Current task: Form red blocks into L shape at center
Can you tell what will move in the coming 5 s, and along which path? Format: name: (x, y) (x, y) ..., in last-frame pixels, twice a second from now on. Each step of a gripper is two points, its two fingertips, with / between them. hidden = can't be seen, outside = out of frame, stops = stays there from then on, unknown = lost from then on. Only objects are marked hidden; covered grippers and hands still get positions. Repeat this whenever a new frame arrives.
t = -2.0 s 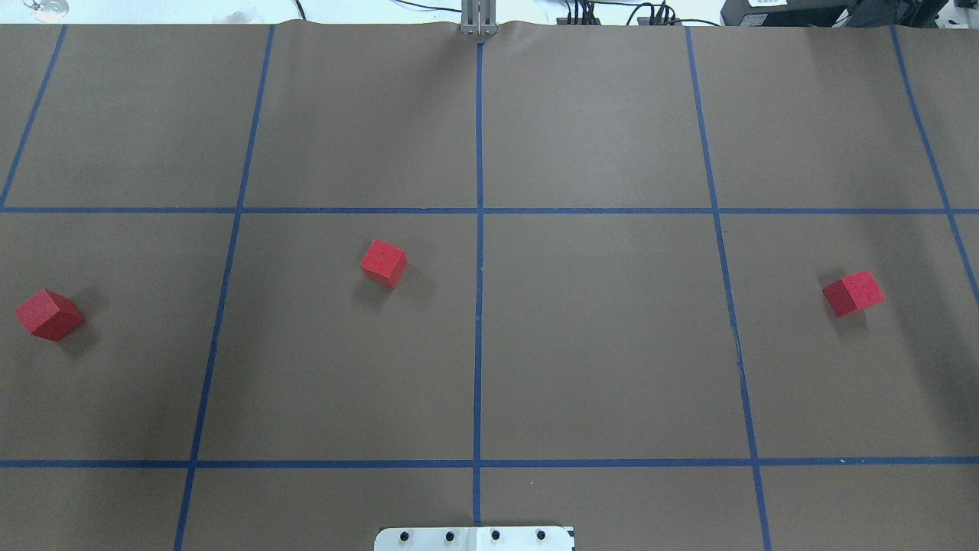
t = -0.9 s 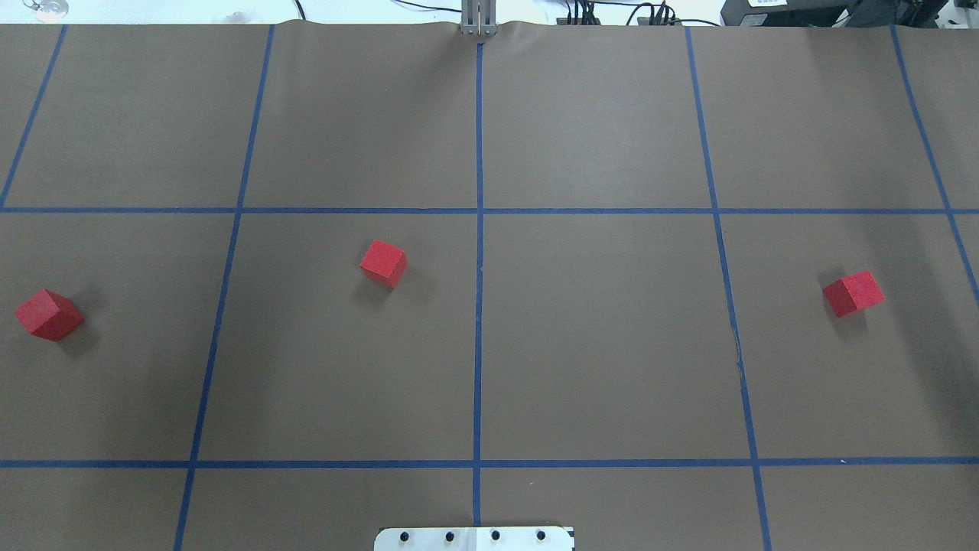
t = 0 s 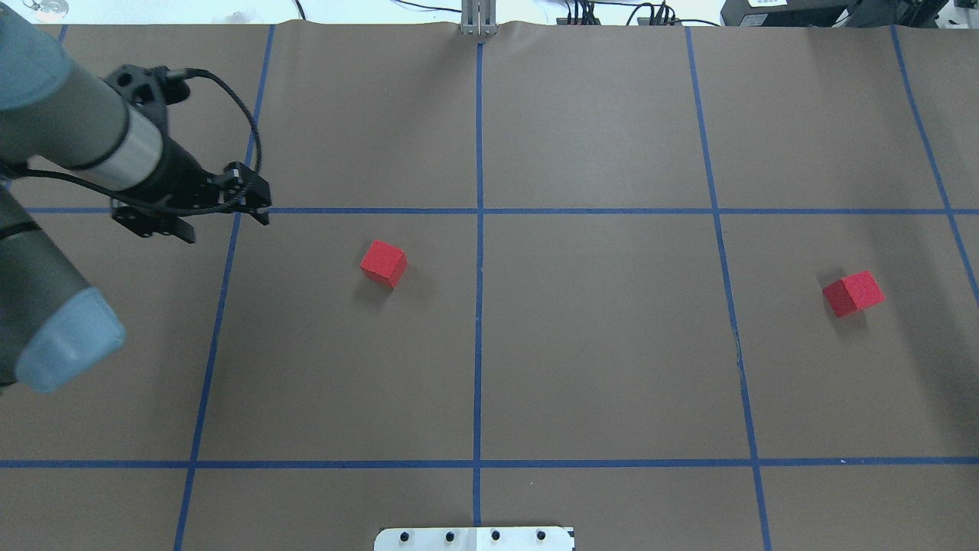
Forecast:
robot's left gripper: (192, 233)/(260, 217) (310, 247)/(365, 214) (348, 261)/(394, 224) (358, 276)/(401, 238) (358, 276)/(400, 238) (367, 268)/(407, 231) (365, 270)/(406, 234) (365, 269)/(406, 233) (362, 272)/(403, 236) (365, 272)/(396, 244) (375, 256)/(402, 237)

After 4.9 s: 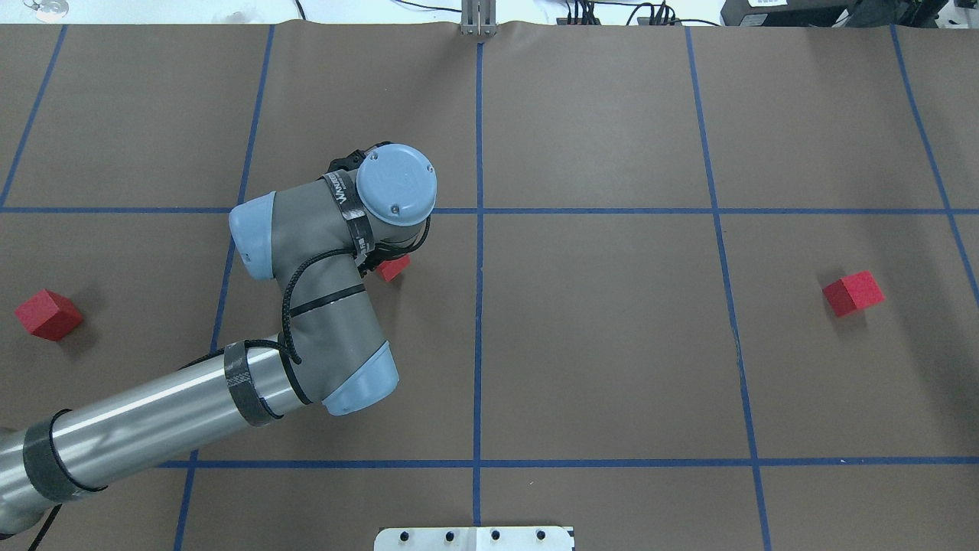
red cube: (389, 259) (425, 237) (472, 226) (476, 222) stops
robot's left gripper: (370, 263)/(395, 243) (407, 234)/(440, 225) (456, 221)/(488, 220) (466, 215)/(497, 215) (460, 213)/(491, 213) (462, 215)/(493, 216) (464, 216)/(495, 216) (464, 216)/(496, 216) (460, 215)/(499, 215) (454, 199)/(509, 198) (434, 154)/(493, 148)

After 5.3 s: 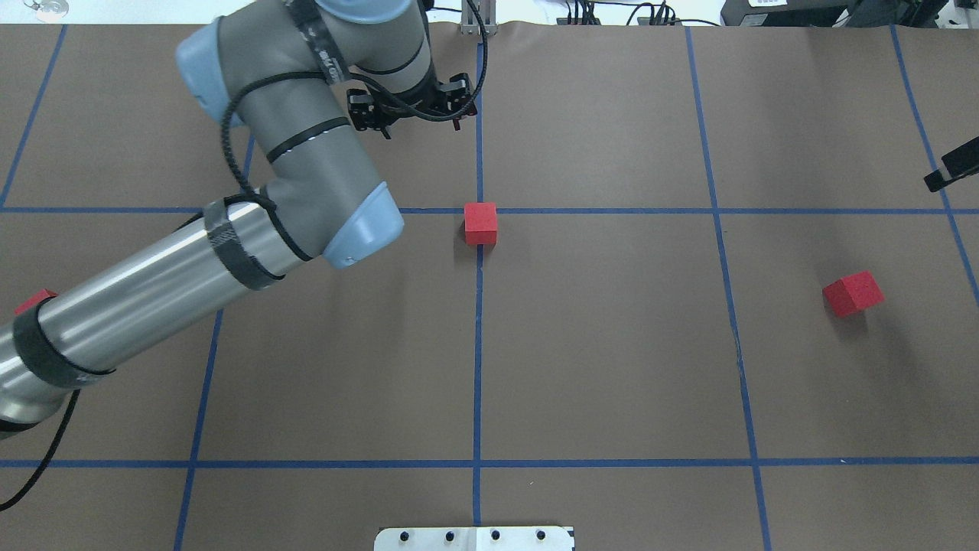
red cube: (852, 294) (852, 294) (852, 294) (852, 294) (852, 294) (852, 294) (850, 289) (846, 280) (768, 231) (625, 233) (528, 262)
robot's left gripper: (389, 132)/(452, 125) (291, 123)/(357, 122) (279, 125)/(344, 125) (276, 127)/(341, 128) (276, 128)/(341, 129) (277, 131)/(341, 132) (276, 134)/(340, 135) (274, 130)/(338, 131) (220, 121)/(285, 126) (144, 116)/(209, 125) (120, 128)/(184, 135)
robot's right gripper: (931, 185)/outside (882, 244)/(932, 231) (858, 275)/(907, 259) (851, 296)/(898, 279) (848, 310)/(895, 292) (843, 308)/(890, 291) (837, 303)/(874, 290) (831, 287)/(858, 276) (757, 231)/(785, 222) (601, 238)/(631, 232) (509, 272)/(542, 265)

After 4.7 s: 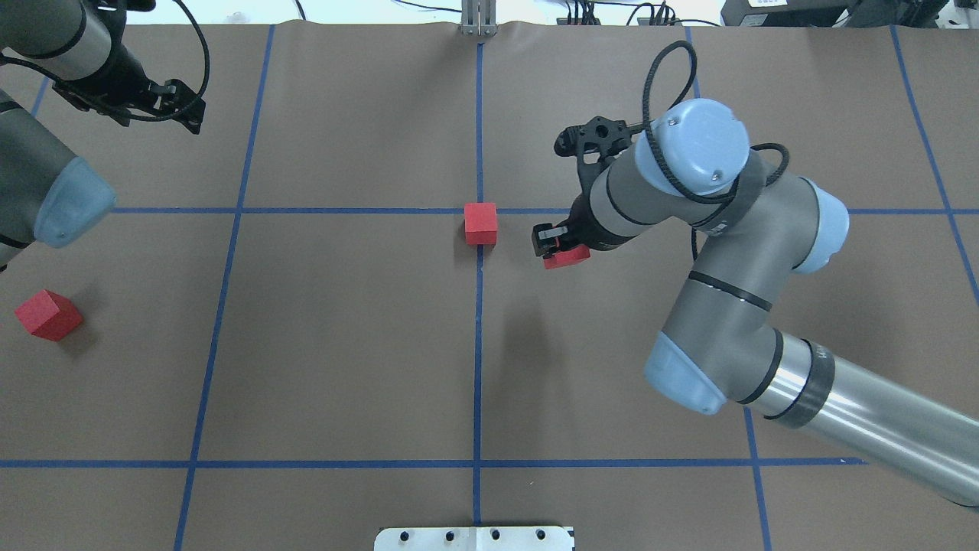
red cube: (564, 249) (499, 272) (490, 268) (486, 262) (485, 258) hidden hidden (485, 245) stops
robot's right gripper: (548, 253)/(580, 247) (487, 282)/(520, 275) (466, 275)/(499, 271) (468, 264)/(499, 262) (470, 261)/(501, 259) (468, 256)/(499, 254) (467, 253)/(498, 251) (469, 249)/(500, 247) (471, 246)/(502, 245) (473, 244)/(504, 243) (466, 240)/(515, 237)

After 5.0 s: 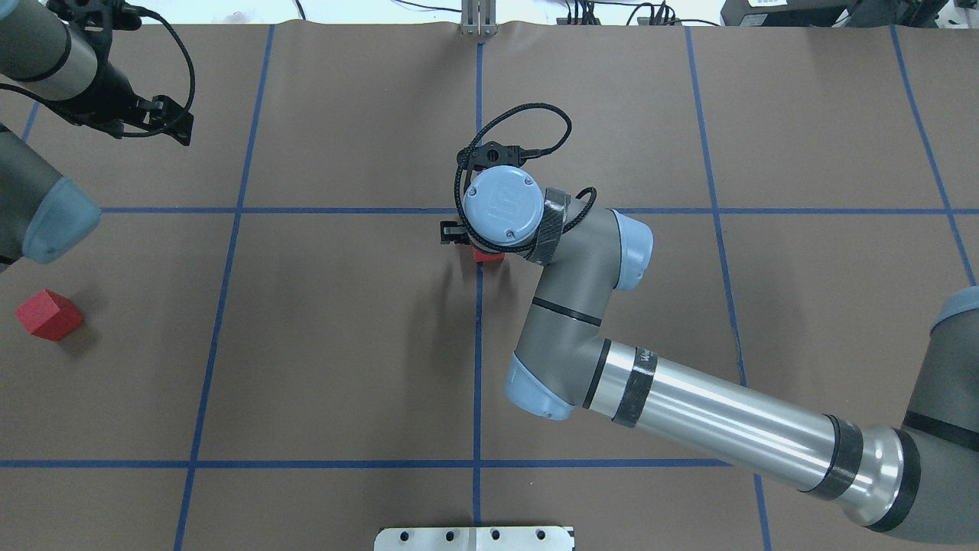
robot's left gripper: (123, 132)/(186, 140) (119, 132)/(182, 139) (65, 173)/(125, 185) outside/(41, 248) outside/(25, 248) outside/(37, 244) outside/(54, 260) outside/(57, 275) (5, 319)/(64, 291) (16, 329)/(73, 303) (31, 323)/(68, 305)
robot's right gripper: (467, 240)/(514, 237) (462, 220)/(518, 218) (505, 195)/(562, 195) (624, 174)/(682, 166) (730, 171)/(786, 155) (749, 171)/(805, 155) stops

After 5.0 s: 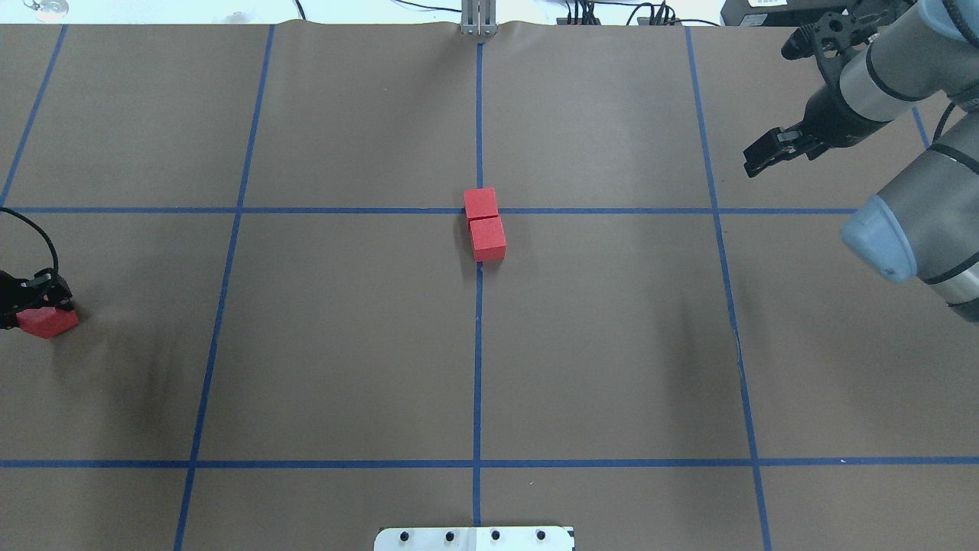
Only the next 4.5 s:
red cube: (46, 314) (77, 288) (196, 216) (306, 188) (354, 182) (380, 187) (401, 188) (412, 184) (426, 190) (437, 200)
robot's left gripper: (31, 323)/(68, 305) (62, 296)/(96, 280) (181, 222)/(212, 201) (295, 203)/(315, 177) (342, 199)/(355, 171) (385, 209)/(393, 179) (400, 206)/(401, 177) (414, 203)/(410, 175) (426, 209)/(421, 181) (441, 217)/(436, 189)
robot's right gripper: (749, 172)/(804, 155) (752, 173)/(807, 157) (757, 175)/(814, 161) (783, 179)/(842, 165) (798, 202)/(856, 191) (784, 216)/(841, 204) (778, 219)/(834, 208) stops

